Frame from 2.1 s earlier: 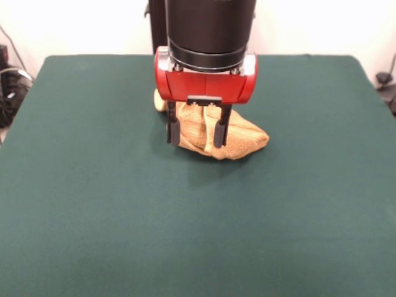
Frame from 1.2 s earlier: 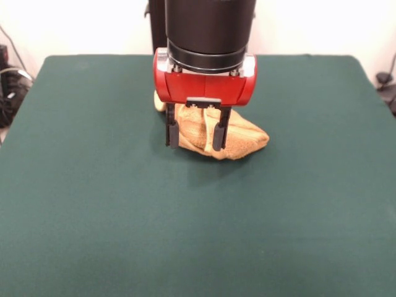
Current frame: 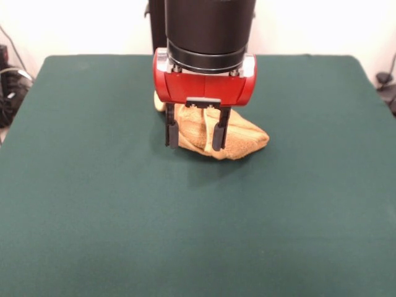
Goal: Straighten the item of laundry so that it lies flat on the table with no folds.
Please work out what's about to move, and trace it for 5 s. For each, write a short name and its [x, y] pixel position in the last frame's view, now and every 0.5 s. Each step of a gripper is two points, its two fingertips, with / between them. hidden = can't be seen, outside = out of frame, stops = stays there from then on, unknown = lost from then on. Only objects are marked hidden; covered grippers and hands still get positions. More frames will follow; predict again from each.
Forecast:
gripper: [222, 140]/[188, 138] [220, 146]/[183, 144] [220, 153]/[182, 151] [220, 149]/[182, 147] [223, 71]/[182, 69] [218, 14]/[173, 11] [217, 2]/outside [214, 16]/[169, 12] [210, 34]/[165, 30] [205, 68]/[162, 64] [199, 56]/[155, 52]

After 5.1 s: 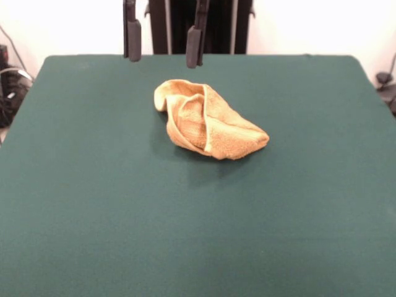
gripper: [196, 53]/[152, 48] [186, 35]/[140, 30] [188, 75]/[143, 70] [206, 124]/[167, 120] [169, 128]/[132, 124] [93, 139]/[58, 132] [89, 165]/[56, 159] [94, 167]/[61, 161] [90, 165]/[56, 158] [95, 161]/[60, 155] [145, 163]/[109, 159]

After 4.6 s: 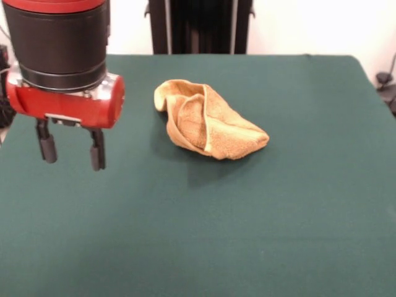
gripper: [101, 161]/[66, 155] [153, 164]/[118, 160] [190, 165]/[154, 162] [199, 165]/[163, 162] [210, 165]/[174, 162] [220, 164]/[184, 162] [234, 164]/[198, 162] [255, 163]/[219, 162] [249, 158]/[213, 157] [231, 146]/[192, 143] [212, 144]/[173, 141]

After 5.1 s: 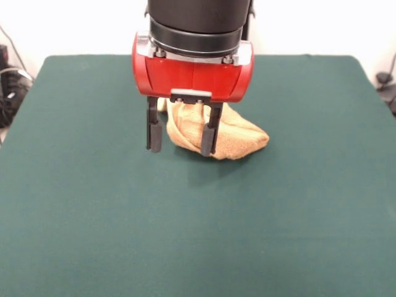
gripper: [212, 144]/[173, 141] [209, 146]/[170, 143] [200, 154]/[162, 151] [196, 165]/[159, 162] [194, 183]/[160, 180] [188, 189]/[158, 187] [188, 189]/[158, 186] [188, 189]/[159, 186] [201, 189]/[171, 187] [230, 189]/[200, 188] [232, 189]/[202, 188]

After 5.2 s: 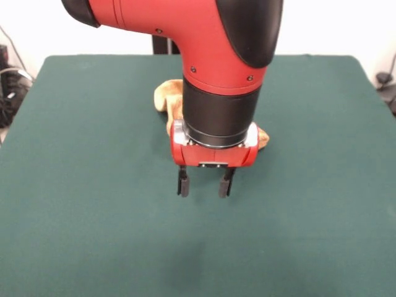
gripper: [228, 189]/[198, 188] [226, 189]/[196, 188] [226, 183]/[196, 182] [223, 150]/[193, 149] [214, 136]/[183, 134] [214, 135]/[183, 134] [212, 142]/[181, 140] [197, 172]/[166, 169] [165, 184]/[137, 181] [166, 189]/[139, 186] [167, 189]/[140, 186]

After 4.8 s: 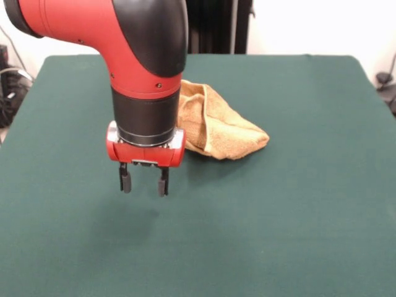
gripper: [167, 189]/[140, 186] [168, 189]/[141, 186] [168, 189]/[141, 186] [143, 186]/[116, 183] [117, 180]/[91, 176] [137, 178]/[109, 175] [177, 179]/[148, 177] [194, 180]/[166, 178] [205, 180]/[176, 179] [234, 180]/[205, 180] [237, 180]/[209, 180]

